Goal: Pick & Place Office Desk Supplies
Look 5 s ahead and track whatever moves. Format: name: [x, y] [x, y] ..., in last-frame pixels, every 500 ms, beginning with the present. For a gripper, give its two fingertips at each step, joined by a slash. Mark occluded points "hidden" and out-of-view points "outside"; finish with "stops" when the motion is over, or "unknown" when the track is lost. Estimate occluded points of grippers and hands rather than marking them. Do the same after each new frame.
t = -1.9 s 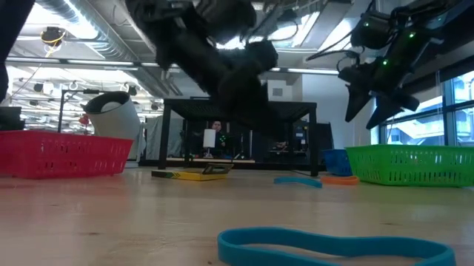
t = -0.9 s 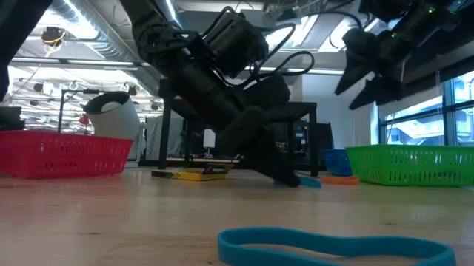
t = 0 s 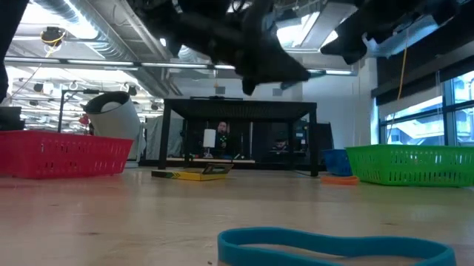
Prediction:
teal rubber wristband: [303, 78] [305, 49] [308, 30] [311, 46] [313, 63] [329, 88] [354, 124] hidden hidden hidden hidden
robot's left gripper: [309, 78]/[310, 78] [320, 9]/[320, 8] [317, 12]/[317, 12] [312, 18]/[312, 18] [310, 27]/[311, 22] [302, 47]/[307, 29] [296, 55]/[303, 39] [291, 84]/[300, 70] [294, 102]/[299, 97] [327, 139]/[330, 139] [332, 184]/[337, 188]
robot's right gripper: [336, 34]/[323, 53] [316, 15]/[303, 30] [314, 17]/[304, 31] [308, 26]/[306, 30] [305, 40]/[305, 40] [334, 79]/[334, 79] [361, 126]/[361, 126] [365, 145]/[368, 145] [356, 138]/[373, 140] [350, 118]/[366, 120] [357, 117]/[372, 119]

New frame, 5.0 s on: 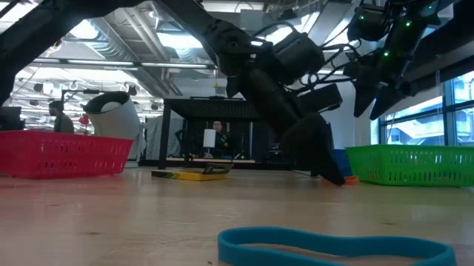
orange rubber wristband: [340, 180] [333, 180] [331, 154] [324, 81] [330, 33] [323, 24] [318, 31] [339, 66] [355, 95] hidden hidden
robot's left gripper: [332, 184]/[337, 188] [314, 199]/[314, 200] [323, 168]/[323, 168] [335, 71]/[335, 71] [341, 15]/[341, 15] [330, 8]/[330, 8] [325, 17]/[325, 17] [321, 25]/[322, 24] [305, 49]/[313, 40] [301, 52]/[312, 41] [296, 60]/[306, 48]
robot's right gripper: [357, 117]/[372, 119] [352, 113]/[367, 117] [343, 80]/[354, 88] [349, 53]/[348, 70] [339, 12]/[321, 28] [333, 24]/[319, 36] [324, 31]/[321, 36] [324, 40]/[324, 40] [355, 93]/[355, 93] [358, 133]/[359, 134] [352, 132]/[366, 135]

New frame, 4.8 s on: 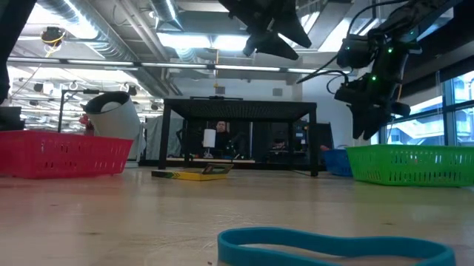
teal rubber wristband: [335, 251] [335, 251] [335, 251] [335, 251] [335, 251] [353, 174] [371, 97] hidden hidden hidden hidden
robot's left gripper: [298, 56]/[310, 45] [287, 64]/[295, 51] [290, 28]/outside [293, 80]/[302, 35] [282, 249]/outside outside [333, 137]/[333, 137] [319, 17]/[319, 17] outside [321, 2]/[321, 2] [317, 9]/[319, 8]
robot's right gripper: [356, 138]/[365, 139] [345, 118]/[361, 123] [351, 97]/[359, 107] [379, 81]/[381, 94] [383, 79]/[384, 93] [383, 79]/[384, 93] [382, 76]/[382, 91] [370, 24]/[364, 53] outside/[338, 22] [331, 2]/[327, 25] [322, 40]/[322, 41]

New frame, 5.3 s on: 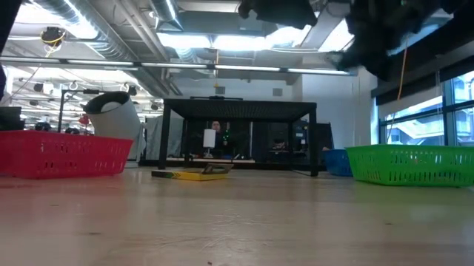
teal rubber wristband: [335, 59] [364, 123] hidden hidden hidden hidden hidden hidden hidden hidden hidden
yellow crayon box with flap: [193, 174] [193, 174] [193, 174] [193, 174] [193, 174] [193, 174] [193, 173] [195, 161] [203, 103] [111, 75] [81, 120]
robot's left gripper: [305, 25]/[315, 22] [292, 40]/[303, 38] [269, 41]/[280, 38] [226, 69]/[235, 63] [207, 101]/[216, 100] [208, 157]/[224, 168] [206, 173]/[218, 180] [213, 162]/[213, 162] [214, 80]/[214, 80] [126, 56]/[126, 56] [97, 97]/[97, 97]
robot's right gripper: [335, 67]/[335, 67] [364, 126]/[364, 126] [361, 143]/[368, 143] [351, 127]/[370, 131] [345, 112]/[360, 117] [346, 105]/[357, 112] [347, 104]/[357, 111] [347, 104]/[356, 110] [345, 101]/[352, 107] [343, 97]/[350, 103] [342, 97]/[349, 103]

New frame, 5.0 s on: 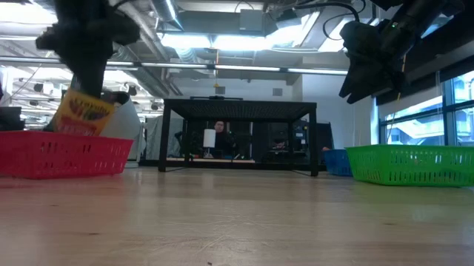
yellow crayon box with flap: [81, 120] [83, 132] [87, 145] [89, 149] stops
robot's left gripper: [97, 97]/[97, 97] [90, 112]/[91, 112] [90, 105]/[98, 106] [63, 59]/[74, 47] outside outside outside outside outside outside outside

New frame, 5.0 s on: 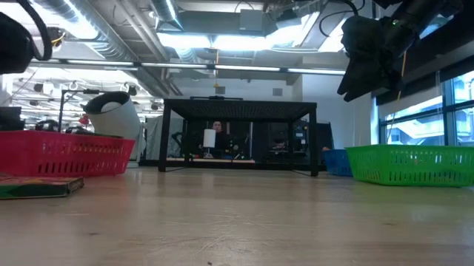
green and yellow crayon box: [28, 188] [52, 188] [56, 191] [80, 193] [124, 194] [143, 194] [153, 194] [177, 192] [237, 185] stops
robot's left gripper: outside outside outside [14, 191]/[15, 191] [88, 181]/[88, 181] [115, 175]/[115, 175] [34, 169]/[37, 160] [141, 197]/[151, 197] [190, 142]/[199, 138] [199, 152]/[210, 152] [206, 172]/[217, 168]
robot's right gripper: [340, 94]/[346, 100] [340, 94]/[345, 100] [338, 92]/[343, 99] [321, 51]/[324, 65] [329, 61]/[328, 83] [313, 56]/[305, 94] [297, 90]/[284, 112] [289, 133]/[280, 143] [293, 145]/[289, 156] [289, 190]/[290, 199] [269, 187]/[273, 190]

